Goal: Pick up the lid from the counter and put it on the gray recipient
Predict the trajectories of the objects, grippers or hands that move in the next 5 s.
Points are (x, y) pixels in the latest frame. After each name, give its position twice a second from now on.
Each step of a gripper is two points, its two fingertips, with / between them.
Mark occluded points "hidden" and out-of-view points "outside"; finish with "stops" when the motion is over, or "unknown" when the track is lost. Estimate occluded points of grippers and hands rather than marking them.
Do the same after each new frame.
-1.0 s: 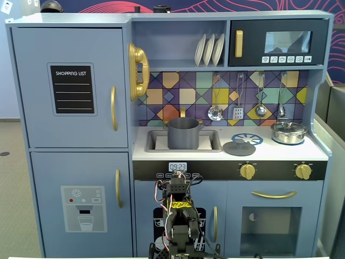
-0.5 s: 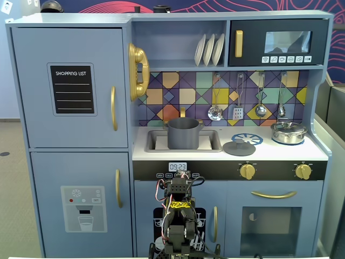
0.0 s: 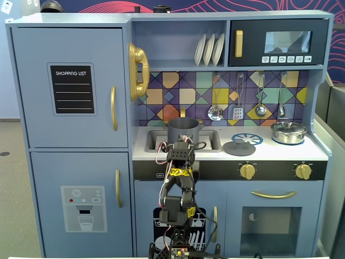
gray round lid: (239, 148) (239, 148) (239, 148) (239, 148) (239, 148) (240, 148) (241, 148) (243, 148) (225, 124) (190, 116) (183, 117)
black robot gripper: (185, 168)/(188, 168) (211, 153)/(217, 154) (223, 150)/(234, 152) (230, 148)/(242, 150) (234, 146)/(246, 148) (236, 144)/(246, 146) (238, 143)/(246, 145) (241, 143)/(246, 144) (223, 119)/(229, 120) (188, 112)/(193, 112) (180, 113)/(186, 113)

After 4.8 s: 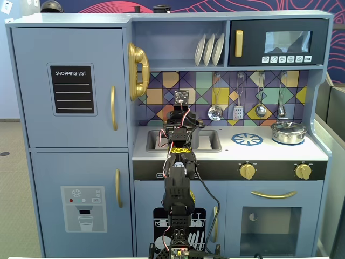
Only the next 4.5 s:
black robot gripper: (180, 112)/(185, 112) (181, 115)/(186, 115) (181, 116)/(187, 116) (179, 117)/(189, 117) (177, 121)/(190, 121) (176, 129)/(187, 129) (176, 144)/(184, 144) (179, 183)/(183, 183) (180, 186)/(182, 186) (182, 186)/(184, 186)

